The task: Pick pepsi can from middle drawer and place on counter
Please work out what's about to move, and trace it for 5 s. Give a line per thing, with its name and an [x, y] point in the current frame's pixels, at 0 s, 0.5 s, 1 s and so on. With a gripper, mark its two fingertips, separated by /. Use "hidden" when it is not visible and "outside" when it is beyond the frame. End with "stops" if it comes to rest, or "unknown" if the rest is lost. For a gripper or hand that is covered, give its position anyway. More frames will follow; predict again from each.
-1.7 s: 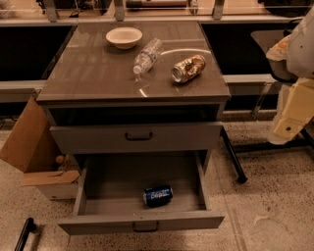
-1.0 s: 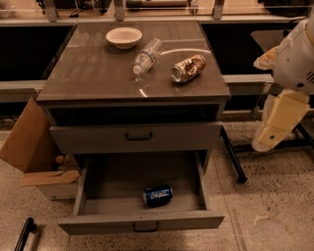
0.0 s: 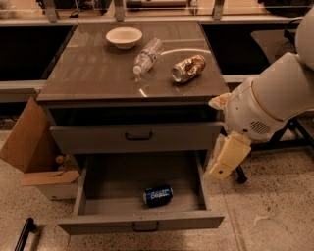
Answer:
robot gripper with yellow fingers: [209, 103]/[210, 180] [196, 120]/[201, 194] [186, 138]/[194, 206] [179, 150]/[189, 212] [174, 154]/[185, 214] [169, 161]/[180, 217] [164, 165]/[175, 217] [162, 166]/[172, 216] [161, 166]/[171, 214] [161, 165]/[171, 212] [160, 164]/[170, 210]

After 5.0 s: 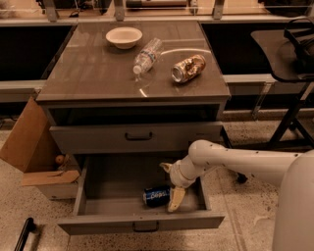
blue pepsi can: [158, 196] [158, 196] [158, 196] [158, 196] [158, 196] [158, 196] [159, 196] [162, 196] [169, 194] [174, 191] [178, 186]
robot gripper with yellow fingers: [160, 164]/[170, 210] [159, 163]/[170, 208] [157, 164]/[169, 207] [154, 166]/[167, 208] [152, 171]/[163, 208] [151, 177]/[160, 208] [152, 183]/[159, 207] [157, 185]/[161, 206] [164, 183]/[169, 205] [169, 180]/[174, 203] [173, 175]/[178, 198]

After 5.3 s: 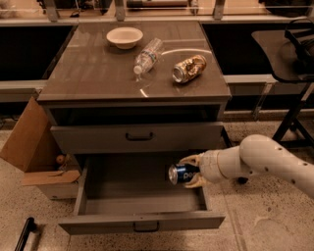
blue pepsi can: [184, 173] [187, 166] [186, 165] [182, 148] [179, 129] [177, 124] [177, 112] [170, 99] [163, 86] [157, 76] [152, 76]
robot gripper with yellow fingers: [180, 161]/[184, 186] [182, 154]/[186, 179] [181, 153]/[185, 178] [175, 136]/[181, 160] [172, 116]/[178, 142] [170, 112]/[176, 137] [171, 100]/[176, 125] [164, 86]/[169, 112] [157, 72]/[162, 99] [151, 61]/[156, 88] [145, 61]/[147, 87]

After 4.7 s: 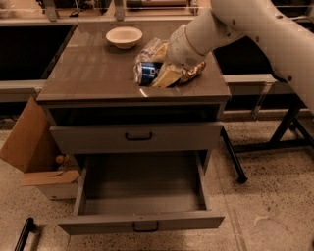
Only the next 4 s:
blue pepsi can: [156, 75] [150, 76] [146, 76] [145, 75] stops
robot gripper with yellow fingers: [149, 60]/[153, 87] [143, 61]/[145, 88] [138, 60]/[140, 86] [136, 60]/[139, 86] [135, 59]/[138, 85] [135, 59]/[138, 84] [135, 59]/[138, 83] [134, 58]/[139, 85] [130, 55]/[141, 91]

